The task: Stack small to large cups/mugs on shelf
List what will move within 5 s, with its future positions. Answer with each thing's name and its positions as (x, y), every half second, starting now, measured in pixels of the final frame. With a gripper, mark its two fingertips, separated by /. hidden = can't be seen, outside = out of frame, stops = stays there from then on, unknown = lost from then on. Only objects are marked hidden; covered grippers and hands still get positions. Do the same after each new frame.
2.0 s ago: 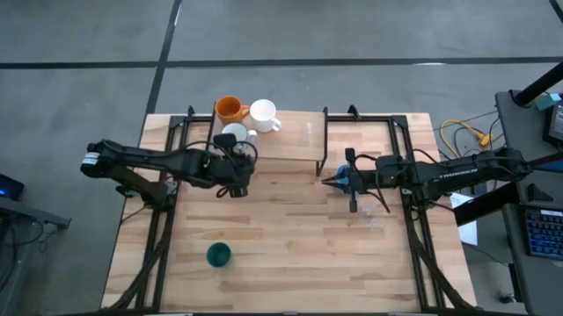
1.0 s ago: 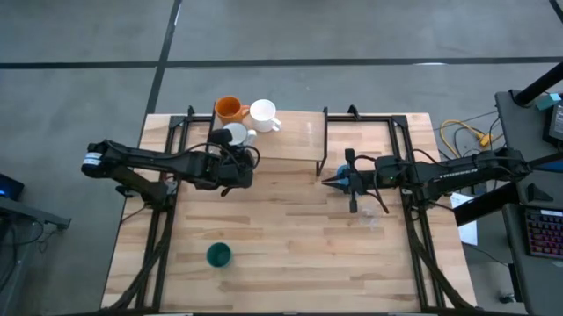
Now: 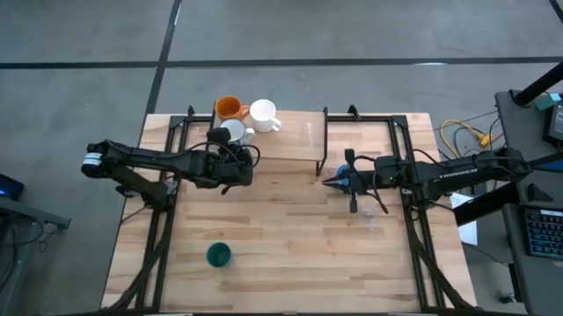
robot's left gripper: (241, 145)/(241, 145) (242, 145)/(242, 145) (257, 145)/(257, 145) (250, 139)/(250, 139) (244, 139)/(244, 139) (243, 139)/(243, 139) (256, 157)/(256, 157) (263, 183)/(263, 183) (247, 173)/(247, 173) (236, 169)/(236, 169) (230, 166)/(230, 166)
robot's right gripper: (321, 183)/(321, 183) (324, 182)/(324, 182) (338, 182)/(338, 182) (342, 182)/(342, 182) (341, 182)/(341, 182) (341, 182)/(341, 182) (341, 183)/(341, 182) (339, 185)/(339, 184) (340, 188)/(340, 187) (344, 189)/(344, 188) (338, 197)/(338, 196)

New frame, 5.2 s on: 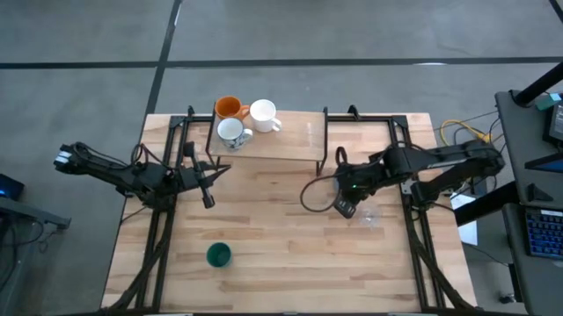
robot's right gripper: (340, 199)/(341, 199) (340, 203)/(340, 202) (340, 206)/(347, 197) (338, 206)/(347, 194) (337, 201)/(346, 190) (340, 195)/(349, 184) (338, 190)/(346, 179) (337, 190)/(344, 181) (337, 189)/(341, 183) (339, 186)/(339, 186) (346, 179)/(346, 179)

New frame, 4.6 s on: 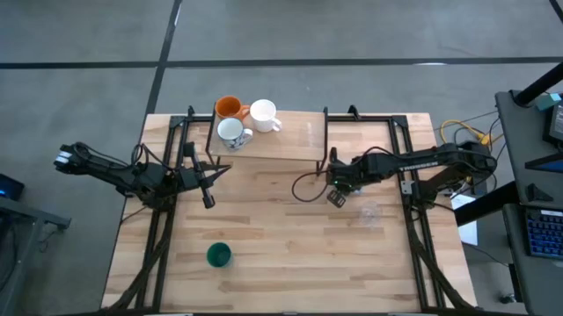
blue mug: (348, 179) (355, 169) (346, 159) (328, 150) (316, 144) (310, 140) (305, 137) stops
robot's right gripper: (338, 186)/(338, 186) (349, 176)/(349, 176) (341, 159)/(341, 159) (318, 157)/(318, 157) (307, 150)/(307, 150) (300, 148)/(300, 148) stops

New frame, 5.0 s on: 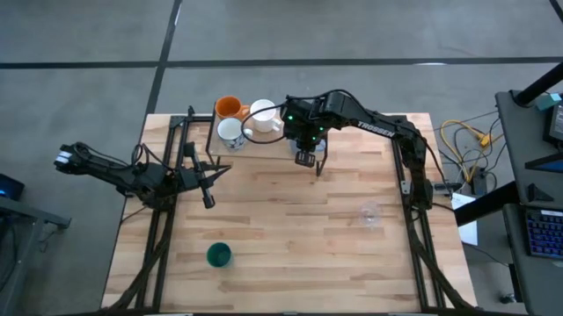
robot's left gripper: (230, 166)/(230, 166) (230, 166)/(230, 166) (230, 166)/(230, 166) (230, 166)/(230, 166) (232, 167)/(232, 167) (236, 172)/(236, 172) (247, 194)/(247, 194) (254, 208)/(254, 208) (233, 248)/(233, 248) (222, 272)/(222, 272) (222, 271)/(222, 271)
robot's right gripper: (300, 148)/(300, 148) (299, 149)/(300, 146) (299, 150)/(300, 143) (300, 140)/(301, 133) (307, 154)/(307, 149) (320, 173)/(320, 169) (328, 185)/(328, 182) (335, 191)/(334, 187) (343, 189)/(342, 186) (347, 187)/(346, 183) (347, 186)/(346, 182)

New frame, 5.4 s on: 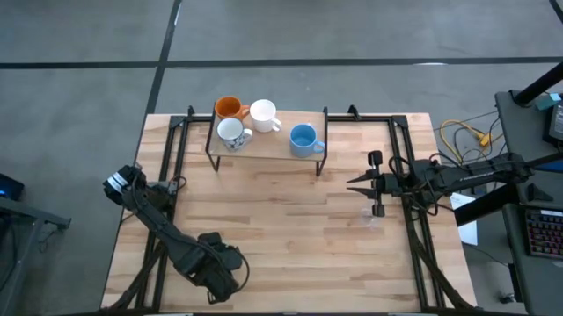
robot's left gripper: (223, 272)/(223, 273) (224, 261)/(226, 273) (223, 262)/(225, 271) (221, 270)/(221, 270) (236, 260)/(236, 261) (258, 215)/(258, 215) (262, 177)/(262, 177) (261, 158)/(261, 158) (260, 155)/(260, 155) stops

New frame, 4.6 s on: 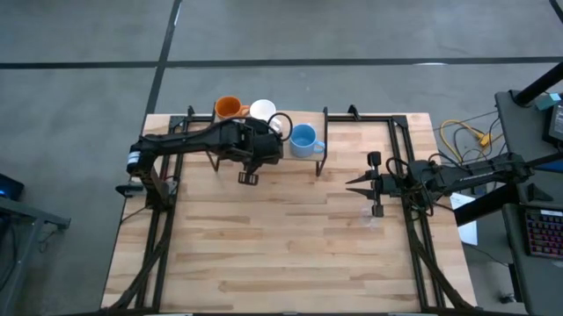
robot's left gripper: (260, 153)/(260, 153) (260, 152)/(260, 152) (260, 152)/(260, 152) (262, 152)/(262, 152) (262, 153)/(262, 153) (262, 153)/(262, 153) (262, 149)/(261, 152) (263, 146)/(262, 150) (264, 143)/(263, 148) stops

